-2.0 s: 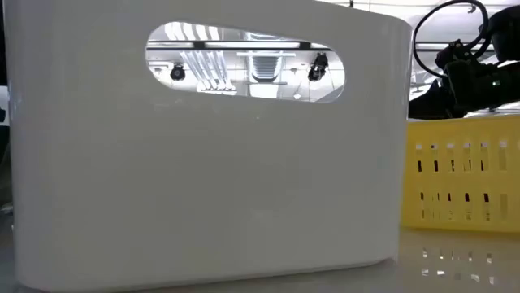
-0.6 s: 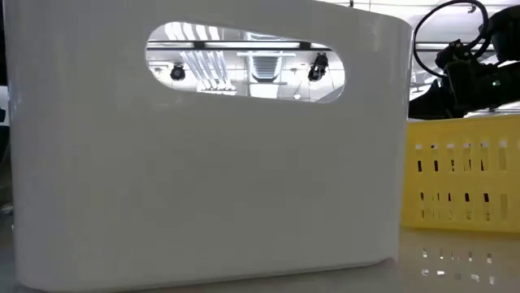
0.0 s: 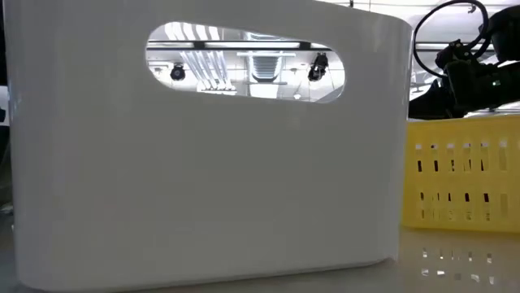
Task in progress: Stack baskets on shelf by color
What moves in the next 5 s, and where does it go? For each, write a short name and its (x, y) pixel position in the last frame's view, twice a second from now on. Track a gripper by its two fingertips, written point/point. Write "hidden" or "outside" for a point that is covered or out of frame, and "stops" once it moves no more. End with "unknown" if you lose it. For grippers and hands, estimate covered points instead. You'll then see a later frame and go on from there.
right gripper: (388, 115)/(392, 112) (382, 80)/(385, 77) (396, 5)/(400, 2) (332, 98)/(328, 95) (297, 151)/(284, 149) (298, 163)/(281, 160) (284, 175)/(274, 172) (282, 158)/(278, 156) (286, 112)/(282, 110) (286, 83)/(283, 80) (291, 126)/(288, 125)

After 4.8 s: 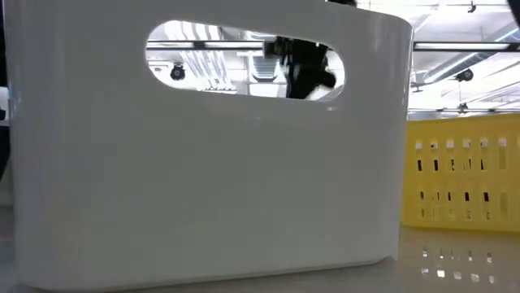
right gripper: (290, 116)/(287, 114) (292, 142)/(290, 141) (295, 136)/(291, 134) (298, 129)/(292, 128) (301, 122)/(293, 121) (249, 108)/(247, 106) (227, 91)/(223, 90) outside outside outside outside

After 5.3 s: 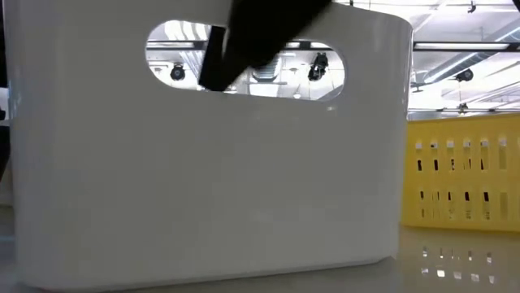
white plastic basket: (209, 140) (208, 137) (213, 90) (218, 41) (212, 101) (195, 146) (194, 144) (193, 148) stops
right gripper: (218, 90)/(203, 84) (246, 122)/(232, 114) (241, 72)/(231, 67) (234, 17)/(227, 15) (214, 88)/(210, 86) (193, 137)/(191, 136) (185, 131)/(182, 129) (181, 133)/(178, 129) (195, 88)/(191, 85) (218, 94)/(214, 90) (273, 93)/(268, 90)

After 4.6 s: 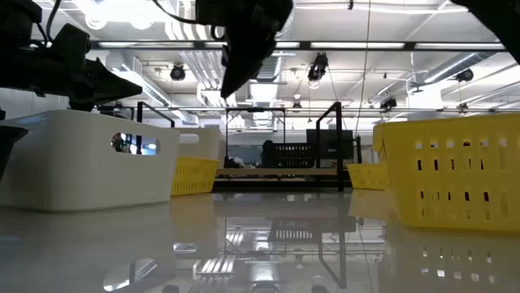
yellow slotted basket: (470, 173) (470, 173) (470, 173) (470, 173) (467, 173) (457, 171) (414, 129) (370, 87) (327, 46) (240, 72) (245, 109)
right gripper: (225, 98)/(221, 95) (290, 91)/(285, 88) (355, 84)/(349, 80) (419, 77)/(413, 72) (452, 149)/(437, 141) (431, 53)/(424, 49) (401, 45)/(394, 41) (370, 37)/(365, 33) (340, 28)/(335, 24) (236, 74)/(233, 72) (237, 107)/(235, 104)

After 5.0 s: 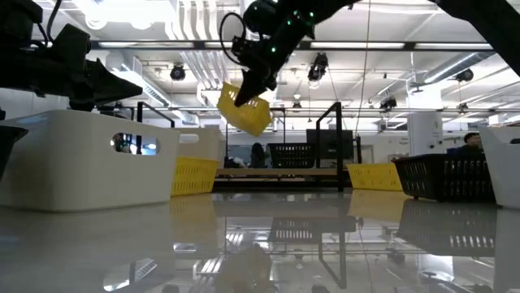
black slotted basket: (292, 155) (294, 155) (298, 155) (302, 155) stops
yellow slotted basket: (245, 109) (250, 125) (251, 134) (249, 135) (253, 146) (250, 155) stops
right gripper: (237, 107)/(235, 104) (244, 123)/(242, 121) (246, 133)/(244, 131) (244, 136)/(241, 134) (249, 150)/(246, 148) (249, 159)/(247, 156) (258, 139)/(254, 137) (287, 135)/(285, 132) (303, 143)/(301, 141) (298, 141)/(294, 138) (302, 146)/(299, 143)

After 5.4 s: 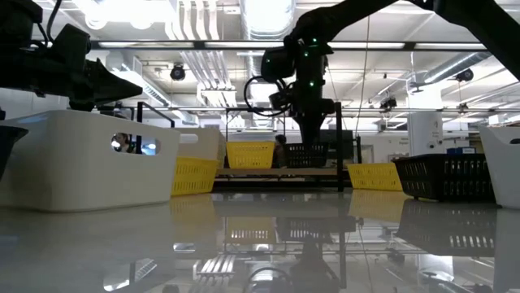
right gripper: (309, 151)/(306, 149) (308, 152)/(305, 150) (308, 152)/(305, 150) (292, 116)/(288, 112) (276, 80)/(271, 75) (260, 44)/(253, 37) (260, 46)/(254, 40) (260, 46)/(254, 40) (260, 46)/(253, 41) (264, 34)/(259, 29) (269, 21)/(265, 18)

